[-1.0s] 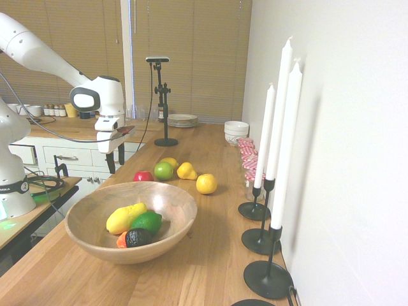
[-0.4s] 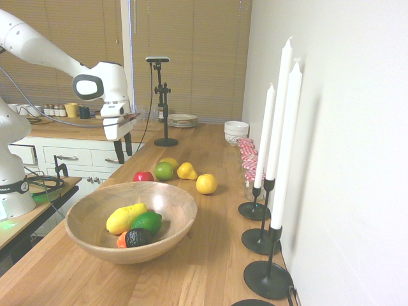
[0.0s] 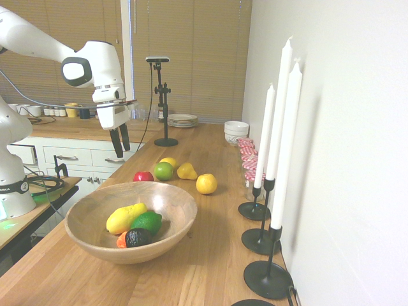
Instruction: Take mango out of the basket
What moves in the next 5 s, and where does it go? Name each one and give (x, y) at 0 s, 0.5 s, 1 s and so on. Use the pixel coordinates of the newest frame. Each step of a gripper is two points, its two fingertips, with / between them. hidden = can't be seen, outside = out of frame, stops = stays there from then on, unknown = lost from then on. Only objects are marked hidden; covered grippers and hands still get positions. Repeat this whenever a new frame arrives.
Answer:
yellow mango: (126, 218) (126, 218) (126, 218) (126, 218) (126, 218) (126, 218) (127, 218) (134, 207) (149, 170) (165, 165) (177, 163)
dark avocado: (138, 238) (138, 238) (138, 238) (138, 238) (138, 238) (138, 238) (137, 238) (132, 239) (125, 240) stops
robot gripper: (120, 157)/(127, 150) (117, 173)/(126, 164) (80, 214)/(98, 196) (84, 229)/(101, 210) (93, 235)/(108, 216) (109, 235)/(121, 216) (115, 231)/(125, 214) (124, 217)/(131, 203) (139, 178)/(145, 165) (157, 172)/(162, 162) (171, 169)/(174, 162)

